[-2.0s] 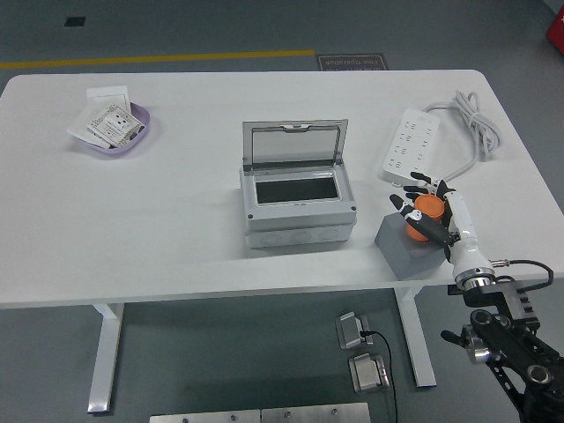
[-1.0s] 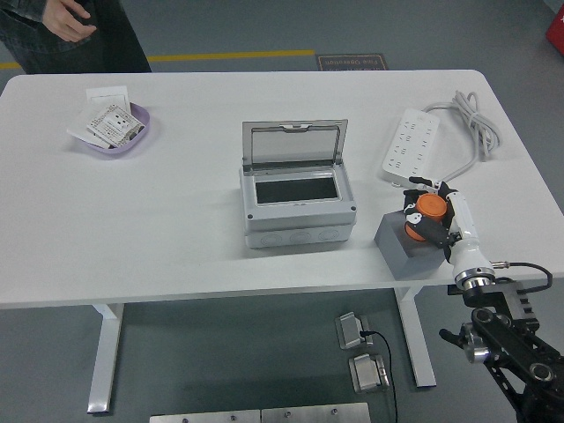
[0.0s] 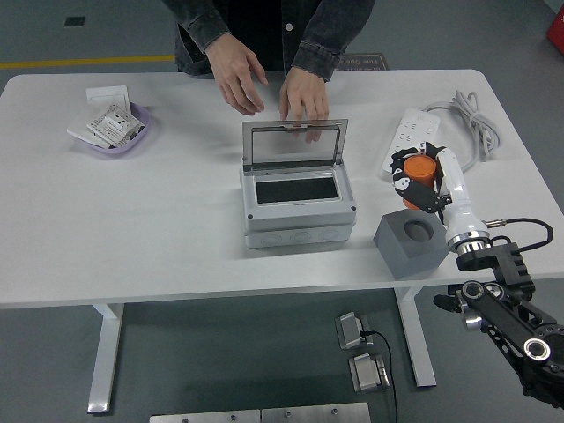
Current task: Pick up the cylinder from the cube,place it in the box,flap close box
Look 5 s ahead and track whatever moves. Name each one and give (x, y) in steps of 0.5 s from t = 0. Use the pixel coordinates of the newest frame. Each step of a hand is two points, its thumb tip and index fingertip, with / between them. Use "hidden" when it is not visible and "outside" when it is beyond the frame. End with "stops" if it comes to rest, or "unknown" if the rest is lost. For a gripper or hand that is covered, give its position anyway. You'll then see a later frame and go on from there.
orange cylinder: (420, 182) (365, 155) (319, 150) (299, 161) (298, 171) (297, 175) (287, 185) (282, 190) stops
white and black robot hand: (397, 177)/(393, 157) (338, 160)/(330, 144) (294, 157)/(285, 143) (273, 172)/(263, 159) (272, 183)/(263, 173) (270, 186)/(263, 173) (253, 190)/(259, 163) (254, 162)/(267, 131) (251, 120)/(264, 91) (272, 115)/(287, 91) (275, 148)/(289, 123)
human hand on the left: (266, 84)/(263, 109) (283, 126)/(280, 151) (281, 125)/(278, 152) (279, 126)/(272, 157) stops
human hand on the right: (283, 119)/(295, 139) (291, 125)/(303, 155) (292, 118)/(303, 154) (295, 116)/(303, 154) stops

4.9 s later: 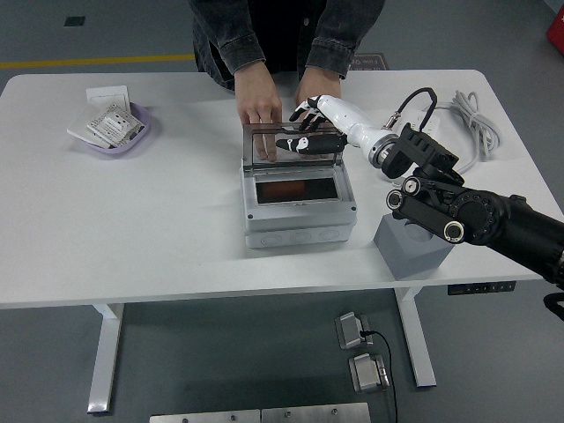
transparent hinged box lid: (294, 145) (294, 160) (297, 174) (300, 181) stops
white and black robot hand: (276, 144)/(290, 120) (272, 167)/(283, 137) (271, 182)/(281, 152) (280, 184)/(289, 153) (303, 173)/(314, 142) (371, 132)/(384, 104) (471, 143)/(455, 113) (478, 137)/(447, 106) (483, 136)/(458, 100) (474, 137)/(452, 100) (478, 138)/(460, 98)
human hand on the left: (279, 128)/(272, 160) (279, 130)/(272, 158) (279, 129)/(272, 160) (285, 122)/(272, 141) (215, 74)/(203, 82) outside outside outside outside outside outside
human hand on the right: (299, 116)/(303, 157) (299, 116)/(303, 157) (299, 117)/(304, 158) (301, 121)/(303, 157) (272, 106)/(281, 134) (78, 64)/(91, 75) outside outside outside outside outside

